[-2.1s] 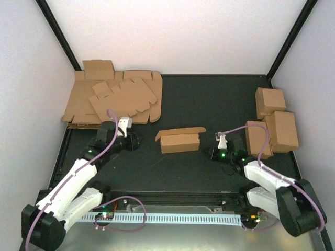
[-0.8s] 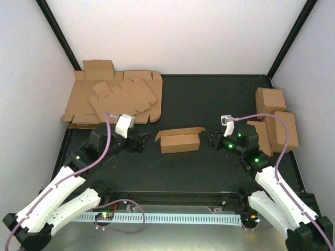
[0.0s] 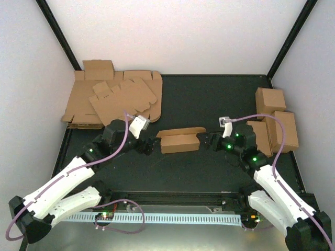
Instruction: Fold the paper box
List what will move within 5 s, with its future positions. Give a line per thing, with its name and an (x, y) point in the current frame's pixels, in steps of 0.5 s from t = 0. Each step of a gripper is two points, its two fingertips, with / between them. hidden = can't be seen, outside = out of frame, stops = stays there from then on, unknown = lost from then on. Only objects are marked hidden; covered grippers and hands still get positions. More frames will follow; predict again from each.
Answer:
robot's left gripper: (146, 130)/(161, 139) (148, 133)/(161, 141) (152, 135)/(160, 138) (152, 135)/(159, 137) (153, 138)/(158, 139) (155, 139)/(157, 139) (155, 139)/(159, 140) (157, 139)/(160, 140) (158, 139)/(161, 140) (161, 140)/(163, 141) (164, 141)/(165, 141)
robot's right gripper: (197, 135)/(209, 133) (192, 139)/(202, 135) (185, 144)/(195, 139) (185, 137)/(193, 134) (188, 135)/(195, 131) (190, 134)/(198, 131) (197, 131)/(206, 129) (206, 128)/(217, 128) (207, 122)/(218, 122) (202, 125)/(211, 125) (200, 127)/(208, 127)

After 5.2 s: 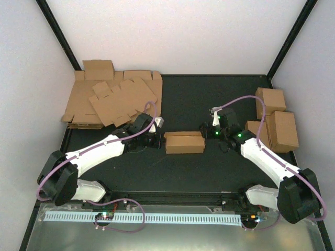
robot's left gripper: (165, 141)/(165, 141) (167, 141)/(167, 141) (166, 140)/(166, 140) (165, 140)/(165, 140) (165, 140)/(165, 140) (165, 140)/(165, 140) (165, 140)/(165, 140) (164, 139)/(164, 139) (160, 140)/(160, 140) stops
robot's right gripper: (199, 128)/(208, 127) (199, 128)/(207, 128) (200, 129)/(210, 128) (206, 126)/(220, 125) (211, 133)/(224, 134) (224, 142)/(225, 142) (210, 148)/(211, 148) (205, 146)/(205, 146) (198, 149)/(198, 149) (198, 143)/(198, 143) (204, 140)/(204, 140)

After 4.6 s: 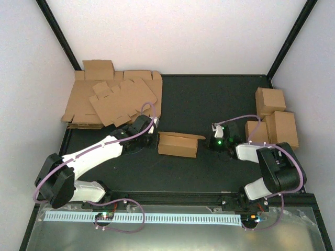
robot's right gripper: (200, 142)/(200, 142) (207, 139)/(207, 139) (207, 133)/(216, 133) (197, 143)/(206, 139) (198, 138)/(210, 134) (196, 141)/(206, 136) (196, 142)/(201, 140) (197, 143)/(203, 141) (197, 142)/(201, 141) stops

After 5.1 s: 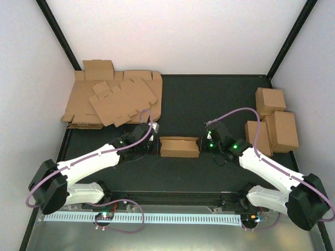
robot's right gripper: (197, 142)/(200, 143) (199, 142)/(201, 142) (199, 142)/(201, 142) (199, 142)/(201, 142) (199, 142)/(201, 142) (199, 143)/(200, 143) (198, 144)/(206, 143) (197, 141)/(207, 140) (199, 142)/(203, 142) (201, 143)/(201, 143) (201, 144)/(202, 144)

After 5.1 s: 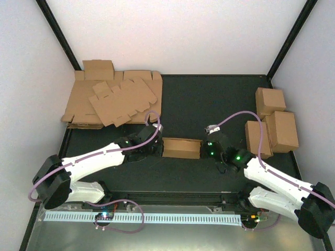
robot's right gripper: (201, 144)/(201, 144) (201, 144)/(201, 144) (200, 144)/(200, 144) (200, 144)/(200, 144) (199, 145)/(199, 145) (199, 145)/(199, 145) (199, 145)/(199, 145) (198, 145)/(199, 145) (198, 145)/(198, 145) (198, 145)/(198, 145) (195, 150)/(199, 149)

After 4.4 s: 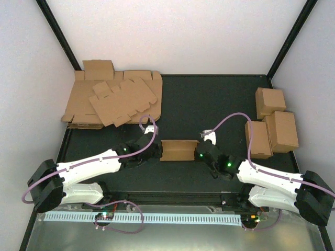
robot's left gripper: (160, 146)/(160, 146) (160, 147)/(161, 147) (155, 152)/(162, 153) (150, 146)/(161, 148) (142, 136)/(157, 134) (162, 139)/(162, 138) (165, 144)/(165, 144) (166, 148)/(166, 148) (166, 151)/(166, 151) (166, 139)/(167, 139) (167, 145)/(167, 145)
robot's right gripper: (198, 145)/(198, 145) (196, 148)/(199, 147) (195, 157)/(205, 154) (195, 153)/(207, 150) (200, 137)/(214, 136) (198, 142)/(198, 142) (194, 148)/(194, 148) (193, 151)/(193, 151) (193, 153)/(193, 153) (196, 147)/(196, 147) (194, 150)/(194, 150)

